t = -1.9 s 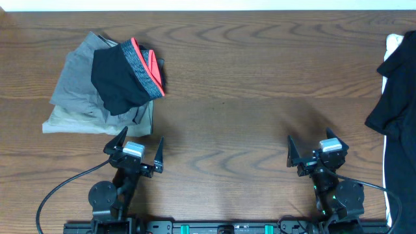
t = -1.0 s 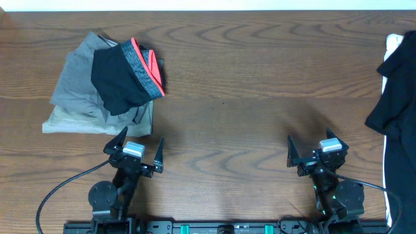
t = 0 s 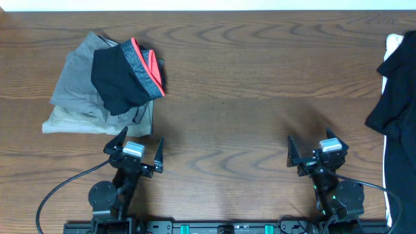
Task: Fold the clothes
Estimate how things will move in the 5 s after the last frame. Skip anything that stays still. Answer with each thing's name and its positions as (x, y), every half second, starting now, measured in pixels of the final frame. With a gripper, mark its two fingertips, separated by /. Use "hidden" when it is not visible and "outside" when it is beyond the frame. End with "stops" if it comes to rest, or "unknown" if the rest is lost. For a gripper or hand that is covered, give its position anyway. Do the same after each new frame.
robot's left gripper: (130, 128)/(163, 138) (130, 128)/(163, 138) (130, 128)/(163, 138) (130, 128)/(163, 138) (129, 129)/(162, 137) (122, 97)/(156, 100) (131, 75)/(163, 77) (156, 80)/(186, 87) (163, 87)/(194, 94) stops
robot's right gripper: (289, 136)/(324, 129) (289, 136)/(324, 129) (289, 136)/(324, 129) (289, 136)/(324, 129) (291, 131)/(326, 124) (287, 99)/(322, 95) (280, 85)/(311, 87) (376, 71)/(399, 87) (377, 101)/(393, 116) (367, 111)/(377, 120) (372, 119)/(372, 119)

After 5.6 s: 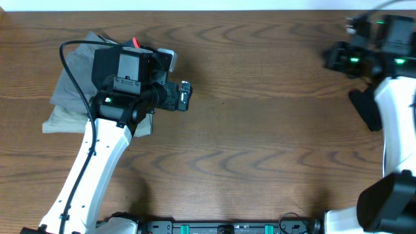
black t-shirt: (397, 126) (395, 124) (395, 124) (376, 126) (351, 130) (327, 133) (310, 131) (310, 131) (311, 131) (319, 131) (324, 131)
white garment: (398, 117) (398, 117) (398, 117) (397, 114) (396, 111) (395, 107) (393, 107) (393, 107) (394, 109) (401, 121) (403, 127)
robot's left gripper: (161, 84)/(192, 91) (158, 88)/(189, 95) (158, 87)/(189, 94) (158, 87)/(189, 94) (158, 85)/(190, 92) (145, 80)/(179, 87) (155, 88)/(186, 94) (176, 92)/(205, 103) stops
robot's right gripper: (323, 54)/(323, 54) (307, 59)/(322, 63) (349, 90)/(368, 102) (355, 98)/(355, 98) (332, 38)/(332, 38) (213, 82)/(214, 82) (231, 73)/(254, 66) (333, 84)/(337, 86) (379, 109)/(379, 109) outside (388, 75)/(401, 85)

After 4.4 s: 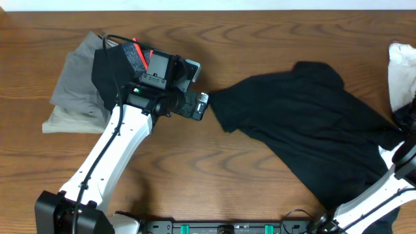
black t-shirt: (318, 131) (324, 131) (324, 131) (312, 122) (294, 121) (289, 121) stops
white garment: (400, 120) (403, 127) (403, 127) (399, 131) (399, 131) (400, 131) (400, 131) (401, 131) (401, 131) (403, 133) (406, 135)
robot's right gripper: (413, 135)/(413, 135) (398, 80)/(410, 91) (324, 80)/(324, 80) (277, 52)/(277, 52) (235, 63)/(244, 62) (348, 100)/(349, 101) (384, 154)/(385, 155) outside outside outside outside

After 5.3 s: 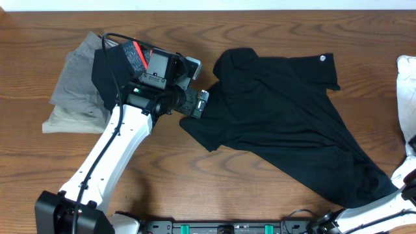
black t-shirt: (287, 122) (287, 122) (287, 122) (287, 122) (287, 122) (284, 122) (270, 122) (255, 123) (252, 110) (248, 92) (247, 93)
white garment: (406, 135) (407, 138) (407, 144) (406, 150) (404, 156) (404, 159) (402, 164) stops
robot's left gripper: (180, 89)/(208, 101) (180, 88)/(208, 100) (180, 88)/(208, 100) (181, 87)/(209, 99) (172, 111)/(199, 121) (189, 129)/(189, 129) (150, 119)/(151, 119) (144, 121)/(145, 121) (144, 120)/(145, 120) (145, 119)/(145, 119) (145, 116)/(146, 116)
robot's right gripper: (415, 154)/(415, 154) outside outside (394, 110)/(403, 118) (347, 86)/(355, 92) (340, 85)/(347, 91) (321, 83)/(330, 87) (291, 78)/(306, 83) (292, 55)/(292, 55) (280, 29)/(290, 33) (323, 72)/(337, 83)

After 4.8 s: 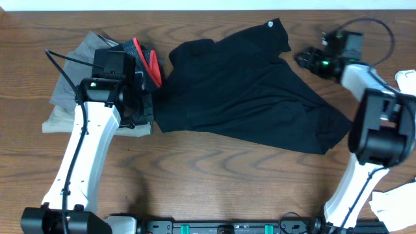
robot's left gripper: (145, 117)/(145, 117) (145, 114)/(146, 114) (145, 113)/(146, 113) (145, 111)/(146, 111) (145, 111)/(146, 111) (145, 111)/(146, 111) (145, 111)/(146, 111) (145, 108)/(146, 108) (159, 111)/(160, 111) (164, 118)/(165, 118) (157, 119)/(158, 119)
robot's right gripper: (298, 58)/(312, 65) (330, 90)/(345, 103) (305, 107)/(319, 115) (317, 107)/(334, 116) (302, 121)/(319, 128) (306, 131)/(309, 133) (334, 108)/(334, 108) (350, 101)/(350, 101) (337, 105)/(337, 105) (339, 135)/(339, 135) (339, 148)/(346, 152)

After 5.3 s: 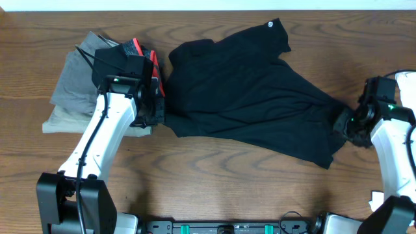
robot's left gripper: (154, 120)/(155, 120) (155, 118)/(155, 118) (155, 117)/(155, 117) (155, 117)/(155, 117) (155, 116)/(156, 116) (155, 116)/(156, 116) (155, 116)/(156, 116) (155, 115)/(156, 115) (155, 115)/(156, 115) (155, 113)/(156, 113) (156, 111)/(156, 111)
robot's right gripper: (336, 128)/(347, 134) (315, 126)/(323, 131) (317, 118)/(317, 118) (337, 123)/(337, 123) (321, 120)/(325, 121) (322, 124)/(333, 130) (308, 124)/(317, 128) (300, 118)/(307, 120) (299, 122)/(306, 124) stops

